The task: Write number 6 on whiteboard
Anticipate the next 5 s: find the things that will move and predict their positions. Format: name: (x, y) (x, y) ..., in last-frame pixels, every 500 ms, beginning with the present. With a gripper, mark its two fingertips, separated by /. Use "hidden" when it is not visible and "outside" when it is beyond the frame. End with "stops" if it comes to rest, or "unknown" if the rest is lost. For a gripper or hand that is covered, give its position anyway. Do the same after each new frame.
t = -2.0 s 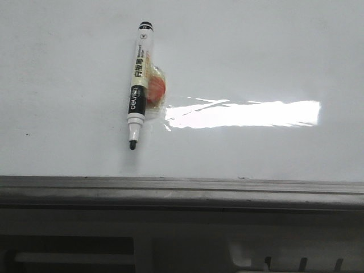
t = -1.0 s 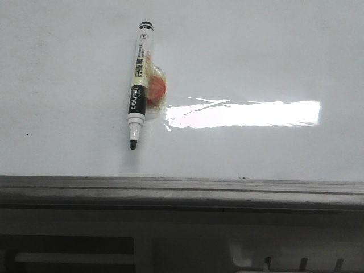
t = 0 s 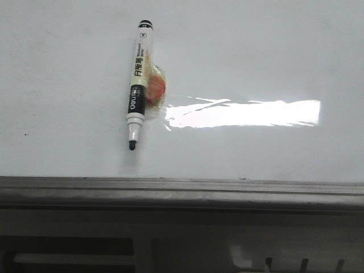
black and white marker with taped red magnet: (141, 84) (141, 84) (141, 84) (139, 84) (135, 85) (146, 111) (121, 94) (115, 96) (115, 96) (114, 101) (149, 88)
left gripper: outside outside (63, 97)/(32, 110) (139, 107)/(93, 117) (144, 120)/(124, 126) (119, 173)/(118, 149) (77, 169)/(80, 130) (72, 171)/(77, 130) (72, 171)/(77, 130) (68, 176)/(75, 134) (64, 183)/(72, 139)
right gripper: outside outside outside outside outside outside outside (182, 60)/(196, 46) (76, 97)/(120, 80) (59, 103)/(109, 88) (80, 100)/(111, 91)

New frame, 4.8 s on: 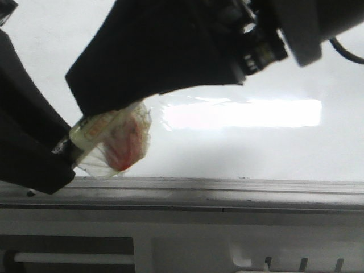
black and white marker with taped red magnet: (114, 108) (202, 57) (272, 16) hidden (272, 13) (257, 39) (301, 81) (274, 56) (268, 42) (268, 31) (231, 76)
right gripper: (80, 100)/(111, 91) outside outside outside (270, 0)/(278, 0) (250, 20)/(263, 20) (292, 64)/(305, 63) (265, 37)/(278, 37) (262, 20)/(276, 19) (264, 6)/(280, 3) (214, 51)/(237, 49)

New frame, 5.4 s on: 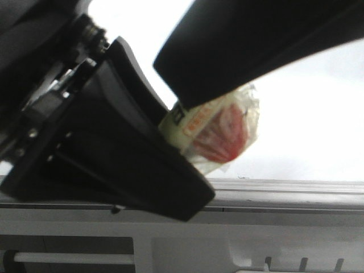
black and white marker with taped red magnet: (200, 113) (187, 98) (143, 69) (119, 64) (145, 69) (148, 72) (150, 75) (152, 78) stops
left gripper: (200, 206)/(173, 136) (194, 184)/(167, 132) (164, 131)/(140, 114) (144, 106)/(127, 112) (171, 106)/(154, 115) (164, 85)/(128, 98) (157, 64)/(102, 82) (151, 47)/(81, 68) outside outside outside

